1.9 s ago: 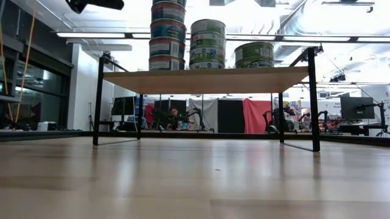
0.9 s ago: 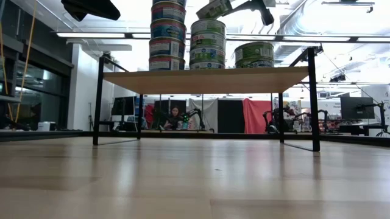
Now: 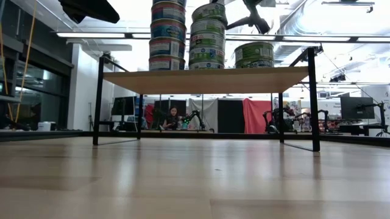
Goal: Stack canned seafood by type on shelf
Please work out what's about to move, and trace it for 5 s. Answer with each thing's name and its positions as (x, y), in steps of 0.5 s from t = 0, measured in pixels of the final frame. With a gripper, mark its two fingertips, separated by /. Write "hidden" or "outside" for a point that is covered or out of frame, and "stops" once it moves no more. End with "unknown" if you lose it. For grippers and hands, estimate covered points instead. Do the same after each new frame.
light green tuna can: (210, 15) (208, 14) (207, 13) (209, 15) (210, 15) (210, 15) (209, 16) (208, 17) (204, 23) stops
wooden shelf with black frame: (207, 91) (207, 91) (207, 91) (207, 91) (207, 91) (207, 91) (206, 92) (205, 92) (199, 94) stops
robot's left gripper: (118, 19)/(118, 19) (117, 20)/(117, 20) (117, 20)/(117, 20) (116, 20)/(116, 20) outside outside outside outside outside (114, 2)/(114, 2) (97, 43)/(97, 43)
robot's right gripper: (206, 12)/(218, 31) (204, 4)/(217, 28) (205, 6)/(218, 29) (211, 3)/(225, 24) outside/(271, 4) outside (321, 67)/(321, 67) (302, 77)/(302, 77) (289, 83)/(289, 83) (276, 8)/(276, 8) (278, 7)/(278, 7)

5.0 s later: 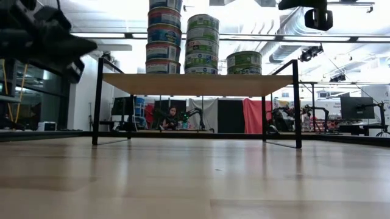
robot's left gripper: (97, 43)/(97, 43) (90, 71)/(90, 71) (90, 71)/(90, 71) (90, 71)/(90, 71) (90, 71)/(90, 71) (90, 71)/(90, 71) (90, 70)/(90, 70) (89, 49)/(89, 49) (87, 40)/(87, 40) (89, 45)/(89, 45) (89, 45)/(89, 45)
robot's right gripper: (278, 7)/(278, 7) (323, 33)/(323, 33) (311, 29)/(311, 29) (310, 61)/(310, 61) (301, 86)/(301, 86) (303, 78)/(303, 78) (308, 44)/(308, 44) (308, 50)/(308, 50) (308, 55)/(308, 55) stops

